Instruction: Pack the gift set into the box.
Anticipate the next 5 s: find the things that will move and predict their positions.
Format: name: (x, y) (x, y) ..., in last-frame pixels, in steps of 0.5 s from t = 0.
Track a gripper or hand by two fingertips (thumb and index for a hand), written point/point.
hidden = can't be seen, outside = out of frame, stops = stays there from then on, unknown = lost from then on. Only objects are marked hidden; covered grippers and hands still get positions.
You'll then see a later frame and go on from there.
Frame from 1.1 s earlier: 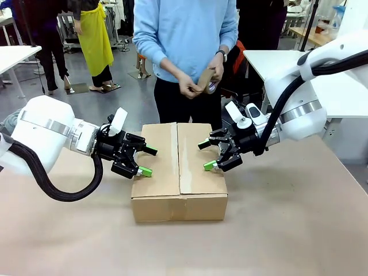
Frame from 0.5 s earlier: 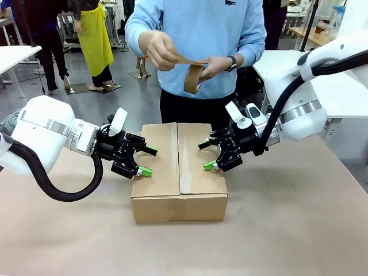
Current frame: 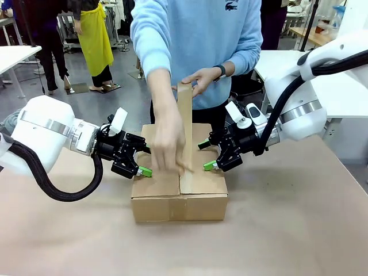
brown packing tape roll: (185, 97) (182, 104) (180, 112) (179, 112) (179, 111) (179, 111) (180, 110) (181, 110) (182, 116) (189, 118) (210, 120)
brown packing tape strip: (185, 126) (183, 142) (181, 158) (180, 159) (179, 159) (179, 159) (179, 159) (179, 160) (179, 164) stops
hand on the left: (183, 164)/(180, 174) (182, 191)/(173, 202) (181, 217)/(166, 231) (203, 210)/(182, 215) (206, 192)/(186, 203) (204, 171)/(187, 193) (202, 152)/(187, 181) (204, 136)/(186, 162) (202, 127)/(186, 149) (200, 118)/(186, 135) (191, 123)/(186, 128)
hand on the right: (182, 82)/(191, 95) (179, 89)/(188, 102) (176, 97)/(185, 110) (176, 97)/(185, 110) (176, 97)/(185, 110) (176, 98)/(185, 111) (177, 99)/(185, 111) (181, 97)/(185, 108) (184, 105)/(187, 117) (189, 110)/(193, 121) (206, 120)/(212, 125)

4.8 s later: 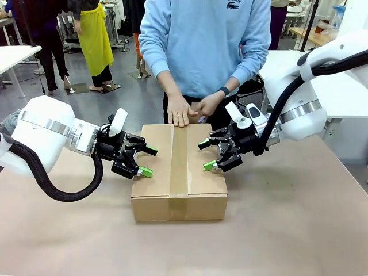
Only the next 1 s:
brown packing tape roll: (197, 114) (219, 126) (225, 130)
hand on the left: (197, 113)/(186, 125) (193, 122)/(187, 127) (171, 126)/(166, 133)
hand on the right: (195, 109)/(200, 119) (214, 124)/(218, 131) (218, 126)/(223, 135)
robot's left gripper: (151, 175)/(157, 153) (151, 175)/(157, 153) (149, 168)/(155, 146)
robot's right gripper: (199, 149)/(204, 167) (199, 149)/(204, 167) (202, 142)/(208, 161)

